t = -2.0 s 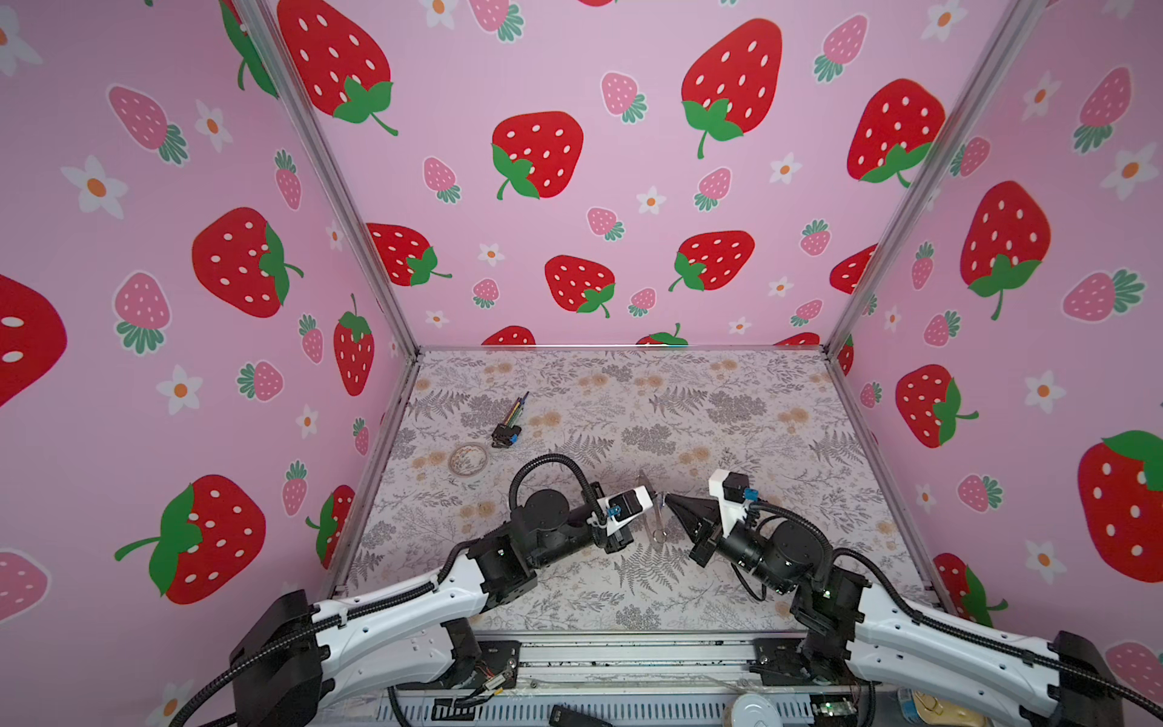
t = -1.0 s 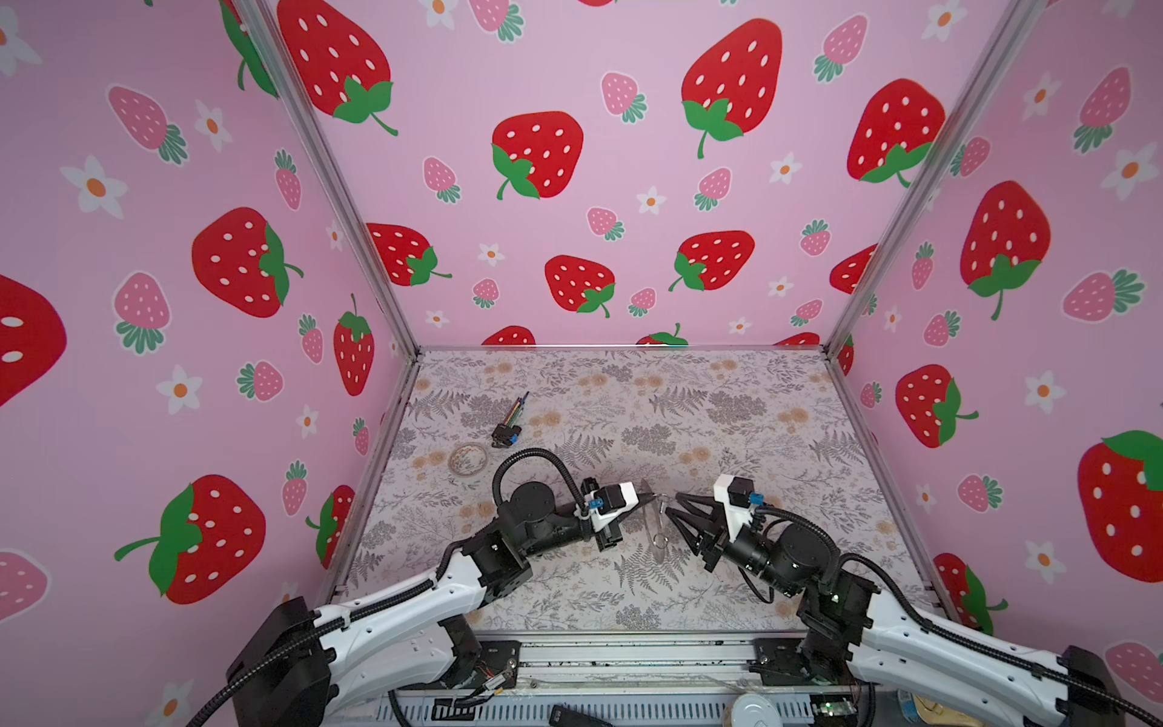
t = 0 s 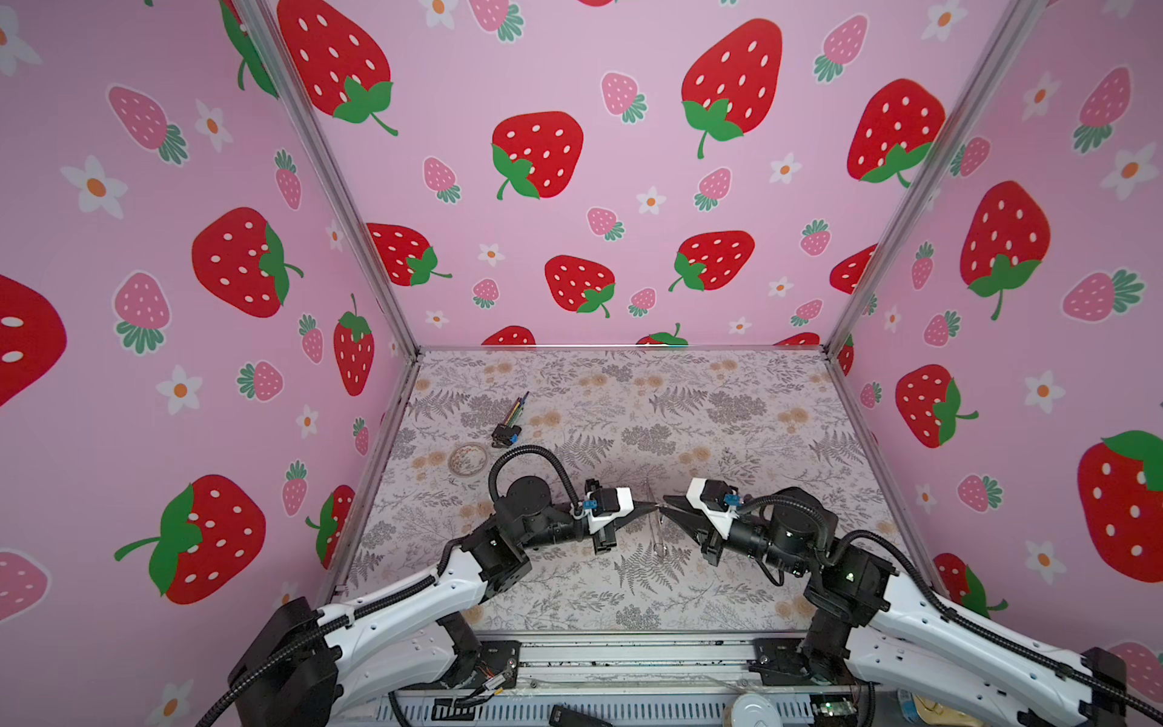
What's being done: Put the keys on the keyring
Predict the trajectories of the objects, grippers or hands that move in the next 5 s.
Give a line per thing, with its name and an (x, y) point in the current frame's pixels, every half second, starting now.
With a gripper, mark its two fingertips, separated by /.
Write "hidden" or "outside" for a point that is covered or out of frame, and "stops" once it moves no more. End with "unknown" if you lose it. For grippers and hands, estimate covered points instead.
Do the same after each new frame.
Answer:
key with blue tag: (658, 522) (658, 524) (656, 527) (652, 531) (651, 532) (652, 519) (655, 500) stops
robot's left gripper: (656, 506)/(656, 507) (655, 508)/(656, 509) (650, 497)/(652, 513) (643, 504)/(645, 515) (645, 508)/(645, 515) (647, 506)/(647, 507) (649, 487)/(650, 488) stops
robot's right gripper: (661, 507)/(664, 499) (660, 509)/(661, 508) (654, 507)/(654, 507) (654, 516)/(654, 515) (651, 517)/(651, 516) (655, 508)/(662, 492) (670, 495)/(680, 480) (663, 497)/(669, 487) stops

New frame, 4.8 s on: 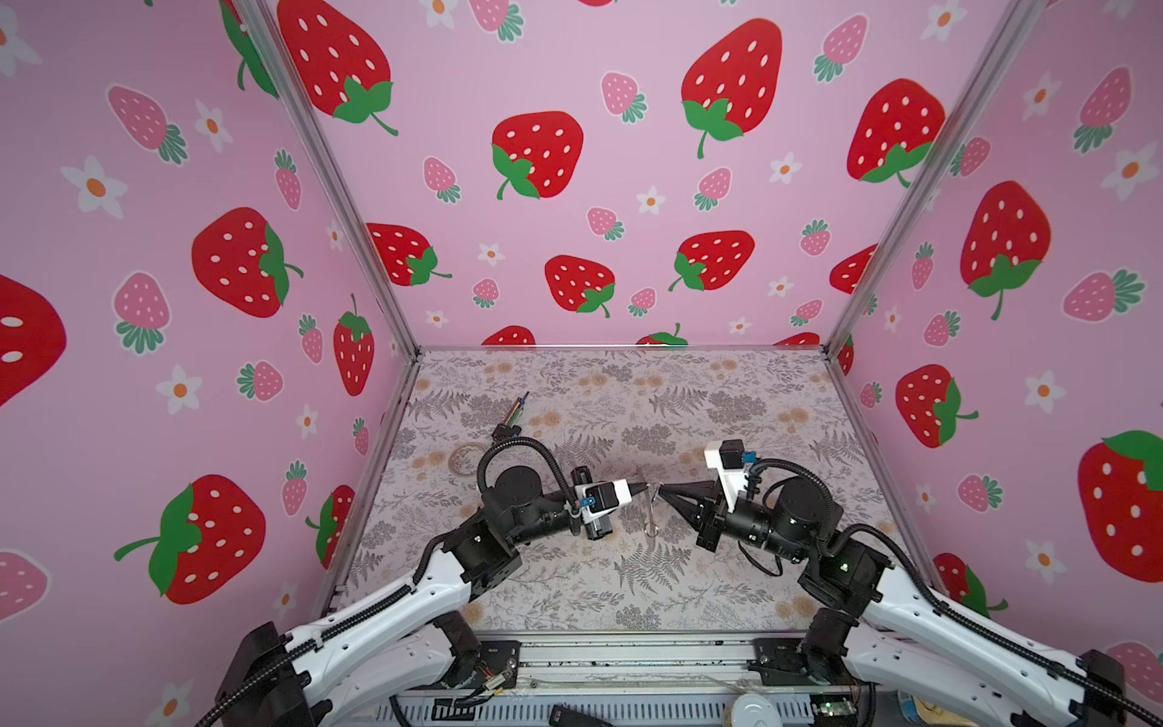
key with blue tag: (651, 498) (654, 493) (654, 493) (653, 496) (653, 500) (658, 509) (659, 514) (658, 517) stops
flat metal keyring holder: (647, 511) (652, 509) (651, 509) (644, 512) (642, 516) (652, 524) (655, 529) (653, 532) stops
robot's left gripper: (645, 485)/(646, 486) (646, 480)/(646, 481) (648, 482)/(649, 483) (651, 484)/(652, 485) (650, 489)/(651, 490) (653, 497)/(653, 498) (654, 501)/(654, 502) (654, 504)/(654, 505) stops
robot's right gripper: (661, 488)/(661, 488) (663, 484)/(663, 484) (659, 488)/(659, 488) (656, 494)/(658, 489) (677, 485)/(682, 474) (666, 496)/(670, 483) (663, 502)/(666, 491) (661, 506)/(661, 502) stops

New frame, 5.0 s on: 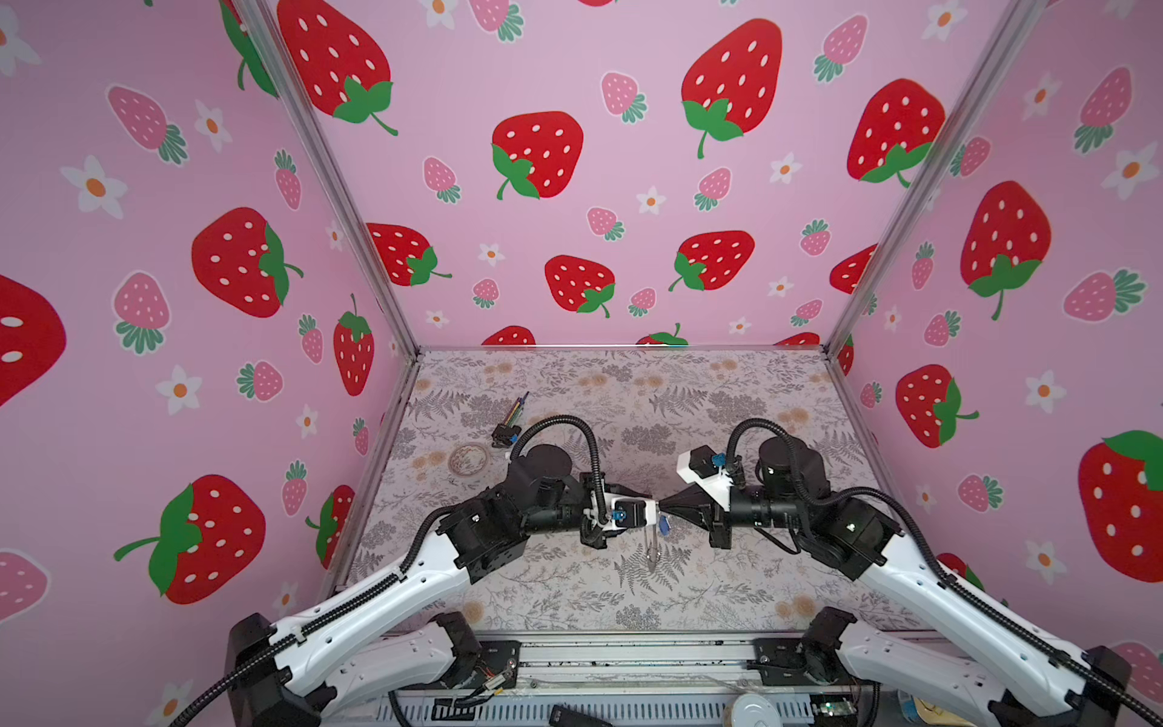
key with blue tag: (663, 523) (662, 525) (664, 520) (671, 508) (677, 496) (680, 492) (680, 494) (680, 493) (676, 491) (674, 494) (679, 511)
flat metal keyring holder: (652, 538) (650, 539) (652, 537) (659, 530) (666, 523) (670, 520) (671, 520) (668, 517) (665, 511) (665, 512) (672, 523)
robot's left gripper: (650, 498)/(650, 514) (655, 495)/(655, 511) (654, 506)/(654, 508) (662, 498)/(662, 499) (666, 488)/(666, 489) (667, 489)/(667, 490) (669, 490)/(669, 491) (669, 489)/(669, 491) (671, 476)/(672, 477) (670, 480)/(670, 480) (670, 492)/(671, 493)
robot's right gripper: (660, 507)/(660, 507) (661, 508)/(661, 508) (657, 510)/(657, 510) (680, 500)/(686, 485) (679, 500)/(685, 485) (676, 495)/(681, 483) (676, 497)/(679, 489) (677, 494)/(677, 493) (672, 496)/(675, 487) (687, 496)/(694, 482) (677, 502)/(683, 489)

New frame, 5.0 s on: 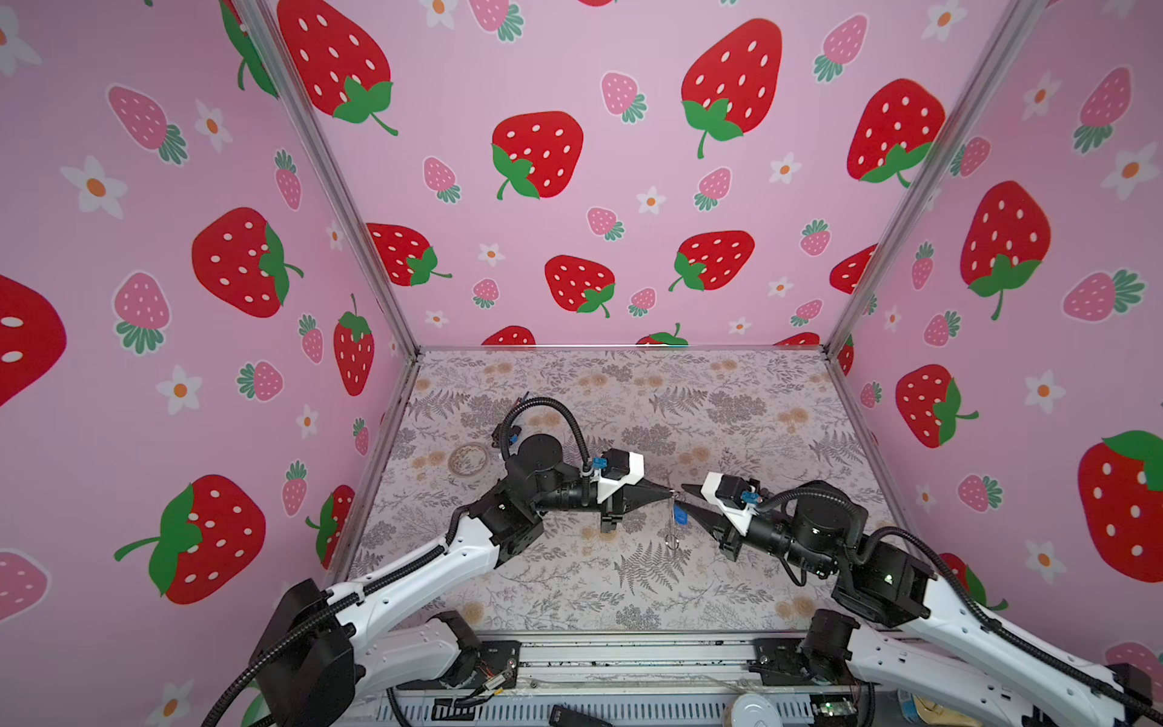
key with blue tag: (680, 513) (674, 514) (673, 518) (674, 520) (671, 526) (664, 524) (658, 526) (656, 527) (657, 522) (662, 503) (664, 495)
flat metal keyring holder: (672, 523) (663, 527) (663, 529) (657, 532) (658, 536) (653, 537) (640, 539) (638, 541) (645, 538) (649, 522) (653, 517)
robot's left gripper: (671, 493)/(671, 494) (668, 499)/(668, 501) (667, 502)/(667, 503) (667, 502)/(667, 503) (665, 496)/(665, 511) (647, 493)/(648, 513) (643, 495)/(643, 513) (643, 501)/(644, 515) (648, 510)/(648, 511) (652, 497)/(652, 498) (655, 484)/(656, 485)
robot's right gripper: (676, 502)/(682, 489) (677, 500)/(682, 490) (669, 505)/(672, 498) (670, 503)/(671, 503) (667, 507)/(667, 507) (659, 502)/(659, 502) (650, 506)/(650, 506) (651, 511)/(651, 511) (652, 513)/(652, 513) (677, 507)/(685, 491) (663, 507)/(672, 489)

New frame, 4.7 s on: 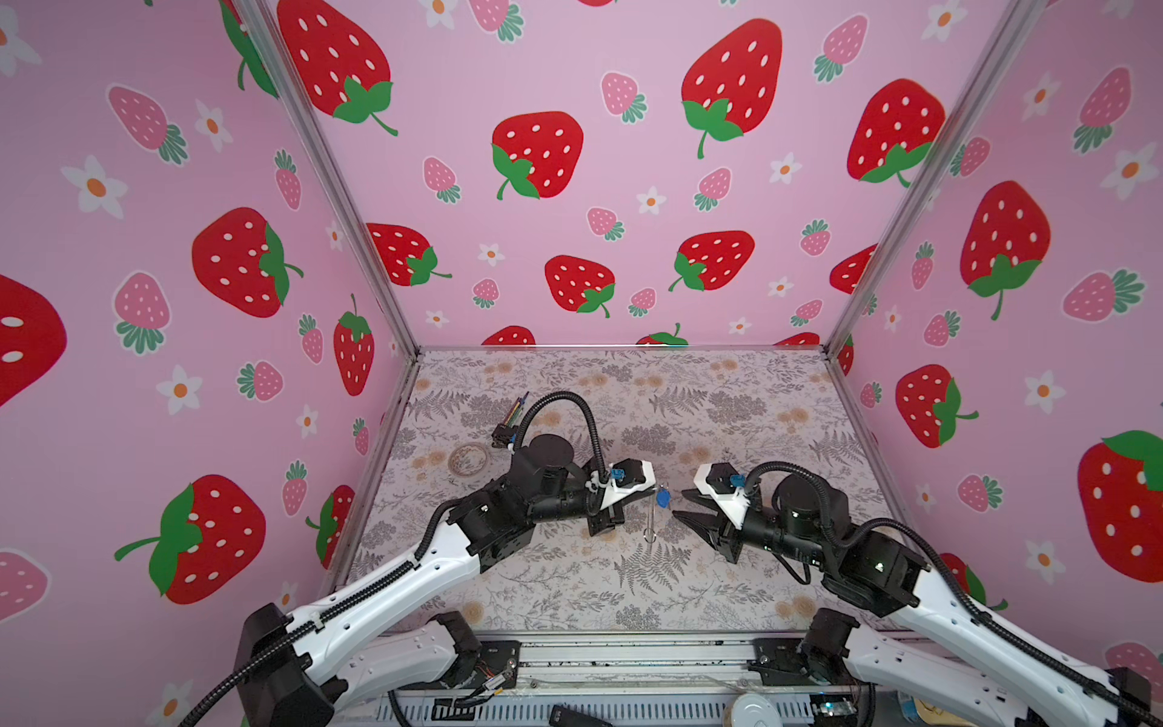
key with blue tag: (663, 498) (664, 494) (666, 491) (667, 495) (669, 498) (671, 503) (671, 511) (671, 519) stops
robot's left gripper: (652, 491)/(653, 492) (656, 483)/(657, 485) (658, 480)/(658, 481) (657, 469)/(657, 470) (659, 467)/(659, 467) (664, 489)/(664, 490) (663, 497)/(663, 498) (662, 500)/(662, 501) (644, 480)/(646, 496) (656, 501)/(657, 517) (657, 502)/(658, 515)
robot's right gripper: (674, 513)/(682, 495) (662, 501)/(671, 484) (663, 489)/(663, 488) (661, 483)/(662, 481) (663, 486)/(669, 475) (687, 490)/(690, 482) (671, 496)/(672, 493) (667, 499)/(667, 499) (672, 506)/(672, 506) stops

